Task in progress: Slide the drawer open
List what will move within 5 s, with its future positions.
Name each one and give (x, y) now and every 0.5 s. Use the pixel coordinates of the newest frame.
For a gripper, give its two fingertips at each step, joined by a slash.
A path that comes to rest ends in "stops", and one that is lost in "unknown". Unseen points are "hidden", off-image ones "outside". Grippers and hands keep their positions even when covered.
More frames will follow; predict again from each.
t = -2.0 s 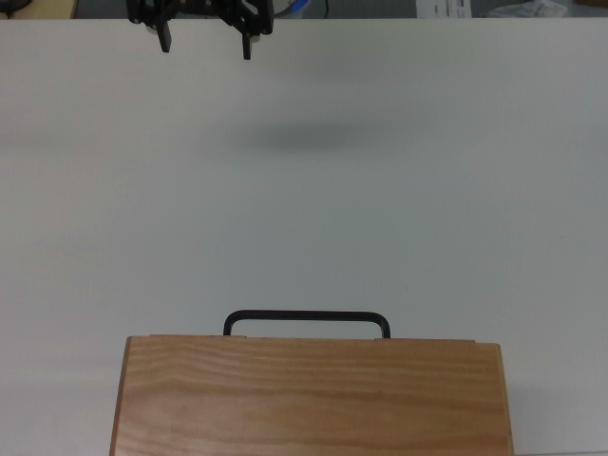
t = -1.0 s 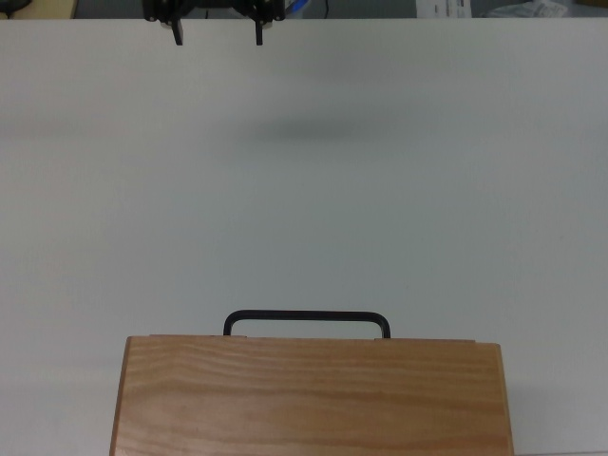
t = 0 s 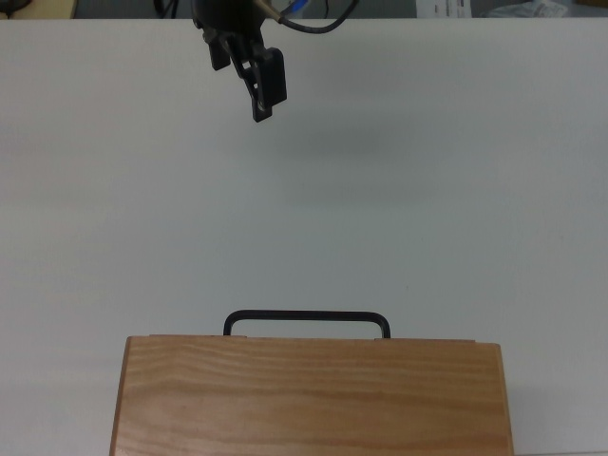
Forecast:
wooden drawer with black handle: (310, 450) (310, 450) (310, 450) (310, 450) (310, 450) (310, 450) (310, 446) (311, 434) (311, 426) (311, 408) (312, 371)
gripper: (223, 70)/(261, 117) (232, 107)/(249, 156) (229, 156)/(236, 204) (265, 222)/(276, 267) (293, 253)/(300, 300) (304, 274)/(309, 319) (274, 298)/(274, 332) (271, 316)/(271, 325) (272, 314)/(272, 318) (276, 283)/(277, 292) (280, 248)/(280, 256)

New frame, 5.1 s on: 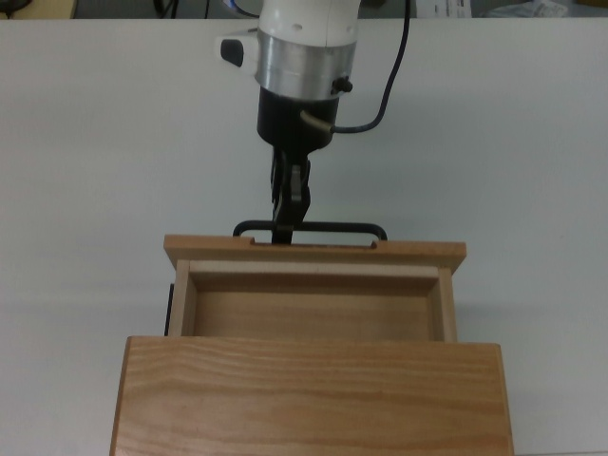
wooden drawer with black handle: (313, 362) (316, 309) (317, 264) (317, 242) stops
gripper: (281, 237)/(282, 245) (287, 185)/(289, 192) (288, 143)/(290, 149) (289, 121)/(290, 128) (295, 96)/(305, 121) (285, 72)/(331, 105) (281, 31)/(351, 42) (267, 2)/outside (266, 1)/outside stops

